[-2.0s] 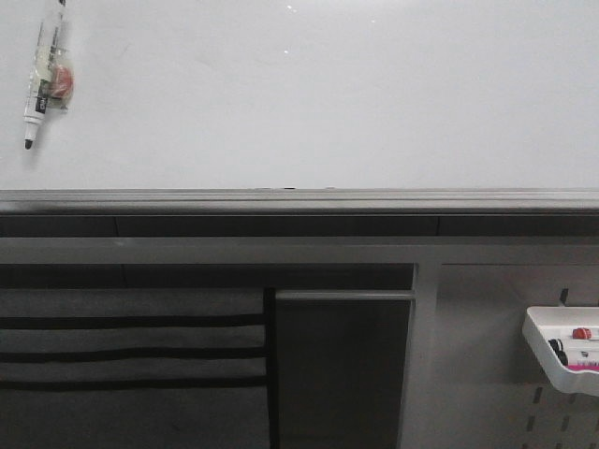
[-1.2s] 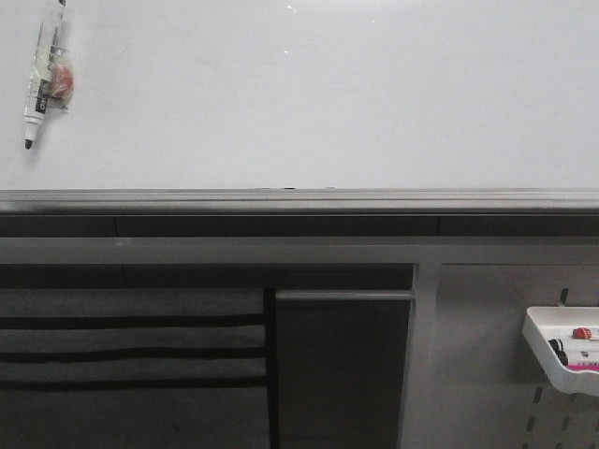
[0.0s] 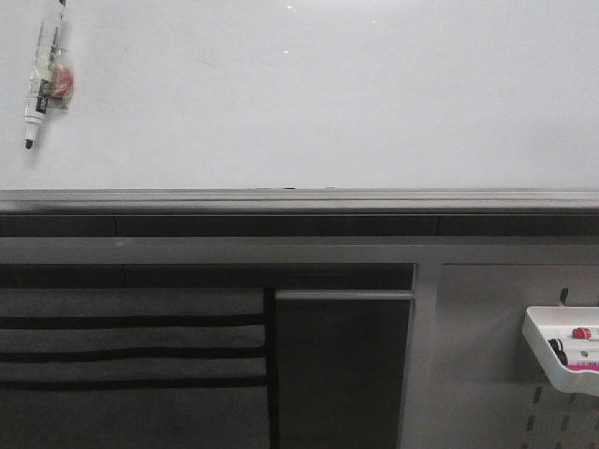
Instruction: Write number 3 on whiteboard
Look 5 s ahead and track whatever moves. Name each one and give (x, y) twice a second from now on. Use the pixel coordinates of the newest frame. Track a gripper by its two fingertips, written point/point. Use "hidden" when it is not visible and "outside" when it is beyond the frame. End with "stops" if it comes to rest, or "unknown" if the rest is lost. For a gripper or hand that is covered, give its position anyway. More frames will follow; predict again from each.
whiteboard marker with taped red magnet: (48, 72) (48, 72) (48, 72) (48, 72) (48, 72) (48, 72) (48, 72) (47, 71) (47, 72) (54, 64) (95, 50)
left gripper: outside outside outside outside outside outside (53, 98)/(2, 101) (66, 110)/(16, 109) (53, 109)/(24, 107) (36, 102)/(16, 90) (44, 91)/(39, 61)

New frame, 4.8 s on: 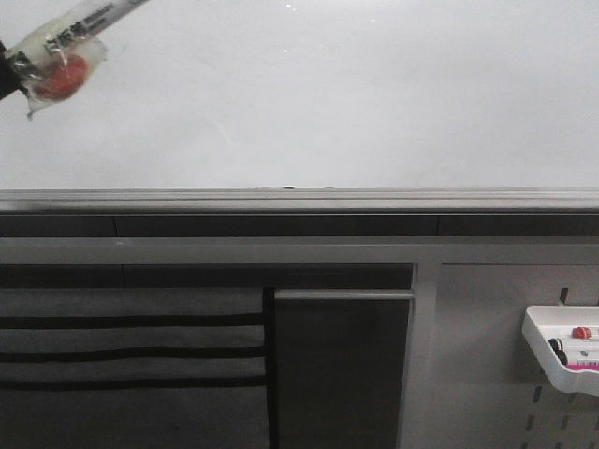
whiteboard marker with taped red magnet: (64, 49) (142, 52) (221, 56) (222, 54) (221, 56) (314, 35) (496, 14) (546, 12) (393, 0) (348, 39) (352, 82)
left gripper: (19, 88)/(9, 62) (82, 96)/(83, 60) (145, 105)/(157, 58) (145, 104)/(156, 55) (143, 107)/(157, 53) (150, 107)/(168, 45) outside outside outside outside outside
right gripper: outside outside (268, 11)/(294, 27) (271, 17)/(292, 30) (272, 20)/(292, 31) (273, 22)/(294, 33) outside outside outside (354, 32)/(377, 36) (360, 65)/(385, 69)

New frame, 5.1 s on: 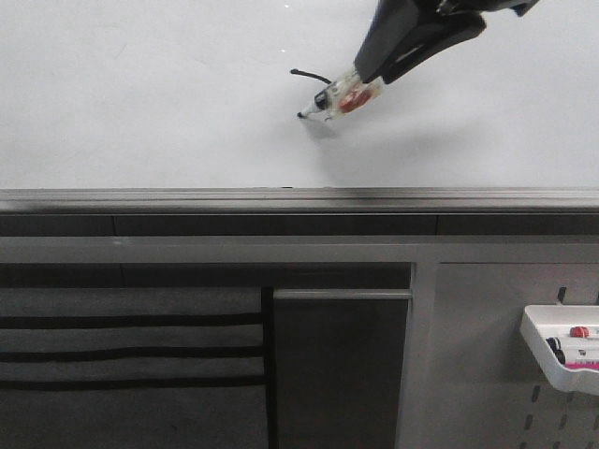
whiteboard marker with taped red magnet: (354, 90) (363, 109) (319, 25) (296, 20) (272, 15) (269, 10) (268, 14) (259, 16) (134, 31) (97, 41) (95, 43)
left gripper: outside outside outside outside (129, 62)/(126, 5) (248, 94)/(220, 34) (241, 87)/(222, 41) (232, 88)/(215, 46) (129, 83)/(106, 69) (102, 86)/(79, 84) (101, 86)/(79, 87)
right gripper: (361, 74)/(387, 78) (377, 90)/(402, 95) (353, 6)/(376, 9) (336, 3)/(358, 4) (318, 0)/(339, 0) (314, 0)/(336, 1) (314, 0)/(335, 5) (316, 0)/(337, 1) outside outside outside

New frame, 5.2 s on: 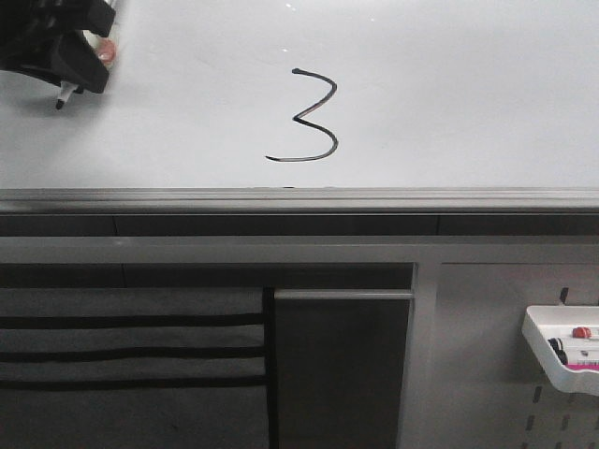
whiteboard marker with taped red magnet: (95, 42) (98, 61) stops
left gripper: (101, 85)/(79, 86) (132, 84)/(58, 84) outside outside outside outside outside outside outside outside outside

